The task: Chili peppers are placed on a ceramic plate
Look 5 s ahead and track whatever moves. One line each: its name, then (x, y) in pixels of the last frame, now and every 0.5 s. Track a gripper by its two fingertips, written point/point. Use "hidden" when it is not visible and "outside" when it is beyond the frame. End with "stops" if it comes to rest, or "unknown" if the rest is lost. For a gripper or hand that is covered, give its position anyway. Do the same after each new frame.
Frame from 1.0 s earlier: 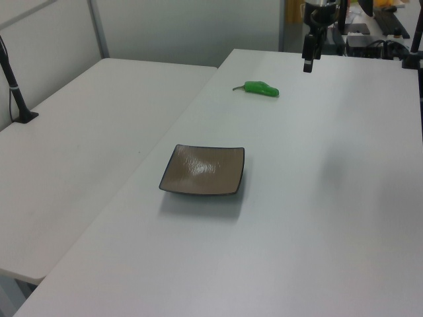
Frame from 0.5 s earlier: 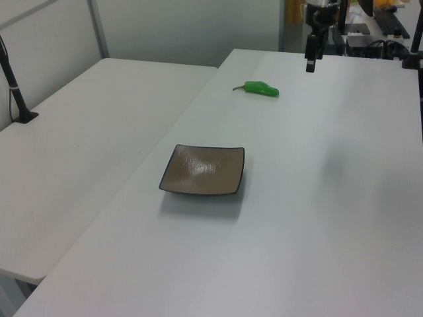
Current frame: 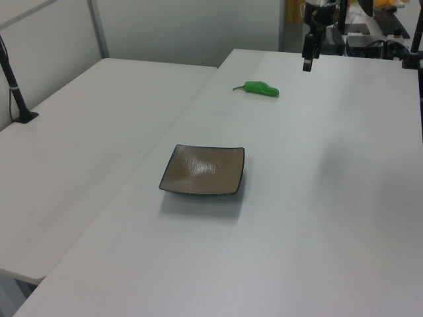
green chili pepper: (260, 89) (260, 89) (260, 89) (260, 89) (260, 89) (260, 89) (260, 89) (260, 89) (259, 88) (256, 85) (251, 76)
gripper: (313, 58)/(306, 70) (296, 54)/(287, 67) (284, 57)/(275, 72) (273, 59)/(262, 74) (265, 64)/(254, 78) (263, 70)/(252, 85) (264, 74)/(253, 88) (265, 81)/(255, 94) (261, 84)/(256, 91) (258, 80)/(253, 87) (253, 73)/(247, 79)

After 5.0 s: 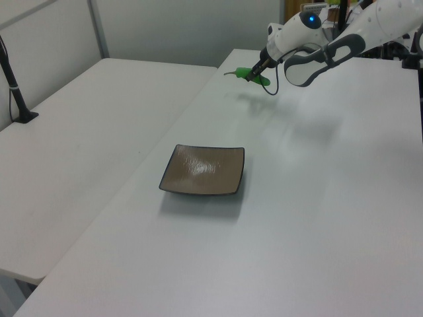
green chili pepper: (251, 76) (245, 82) (223, 101) (207, 122) (202, 152) (204, 166) stops
gripper: (253, 73)/(248, 79) (246, 81)/(240, 85) (224, 102)/(216, 104) (210, 124)/(202, 127) (205, 149)/(196, 154) (209, 141)/(192, 150) (240, 123)/(226, 136) (276, 96)/(265, 112) (300, 70)/(288, 82) (314, 56)/(303, 66) (319, 57)/(310, 68)

